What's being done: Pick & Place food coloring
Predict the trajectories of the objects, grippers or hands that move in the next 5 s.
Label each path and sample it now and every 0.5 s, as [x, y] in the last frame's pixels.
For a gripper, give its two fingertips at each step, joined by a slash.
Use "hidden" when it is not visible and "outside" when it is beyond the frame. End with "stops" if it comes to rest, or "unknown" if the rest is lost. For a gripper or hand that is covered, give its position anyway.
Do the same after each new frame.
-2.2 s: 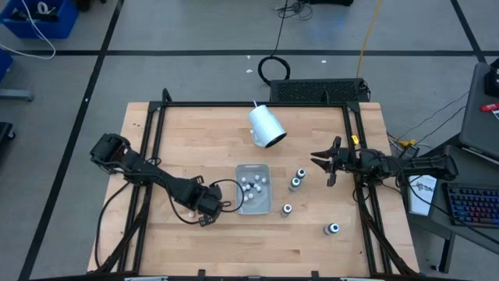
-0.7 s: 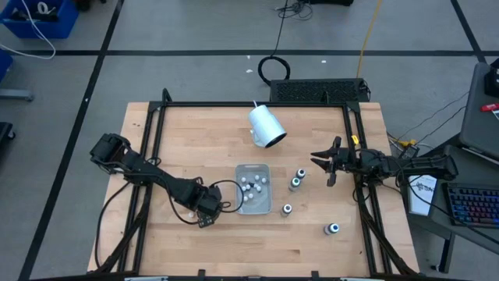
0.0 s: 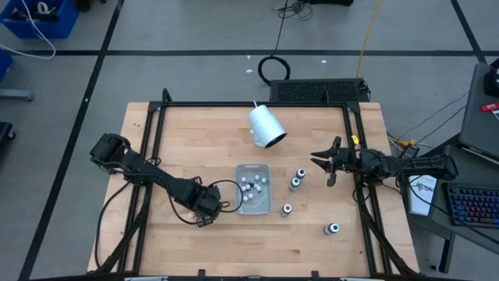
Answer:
robot's left gripper: [204, 200]/[207, 208] [205, 202]/[207, 206] [214, 198]/[214, 201] [239, 165]/[239, 168] [245, 171]/[244, 174] [248, 172]/[248, 175] [248, 177]/[248, 180] [249, 177]/[248, 183] [250, 174]/[250, 183] [222, 180]/[224, 190] [201, 208]/[205, 217]

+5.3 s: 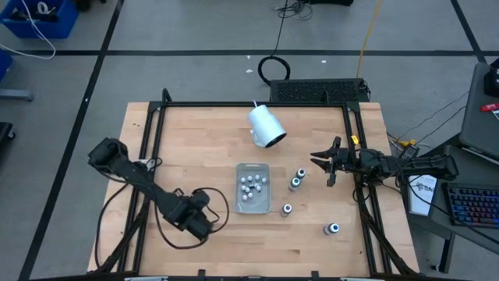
robot's left gripper: [192, 208]/[198, 215] [188, 208]/[196, 214] [188, 210]/[195, 215] [189, 212]/[195, 217] [189, 212]/[195, 217] [187, 211]/[194, 216] [190, 213]/[195, 217] [194, 212]/[196, 214] [227, 188]/[229, 192] [242, 169]/[242, 172] [246, 168]/[246, 171]

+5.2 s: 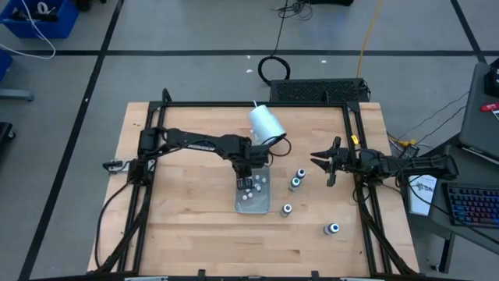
robot's left gripper: [245, 171]/[245, 174] [247, 176]/[248, 179] [245, 175]/[246, 178] [245, 175]/[246, 181] [245, 175]/[246, 182] [247, 176]/[248, 182] [240, 173]/[241, 180] [247, 162]/[249, 170] [226, 158]/[228, 166] [202, 158]/[203, 166] [194, 156]/[194, 164]

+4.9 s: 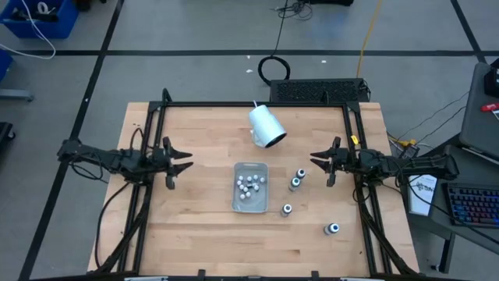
robot's right gripper: [310, 158]/[310, 154] [310, 158]/[310, 154] [310, 158]/[310, 154] [311, 156]/[311, 152] [321, 145]/[321, 142] [303, 156]/[307, 147] [306, 169]/[310, 159] [301, 177]/[305, 166] stops

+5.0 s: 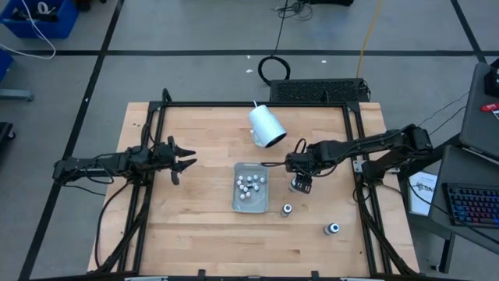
large food coloring bottle: hidden hidden hidden hidden hidden hidden hidden [267, 163] [260, 190] [259, 199] [258, 205]
robot's right gripper: [299, 178]/[303, 168] [300, 177]/[303, 166] [298, 176]/[302, 165] [299, 176]/[302, 166] [298, 175]/[301, 166] [299, 172]/[301, 166] [291, 159]/[292, 153] [269, 162]/[269, 156] [262, 189]/[262, 183] [261, 197]/[260, 191] [258, 203]/[256, 198]

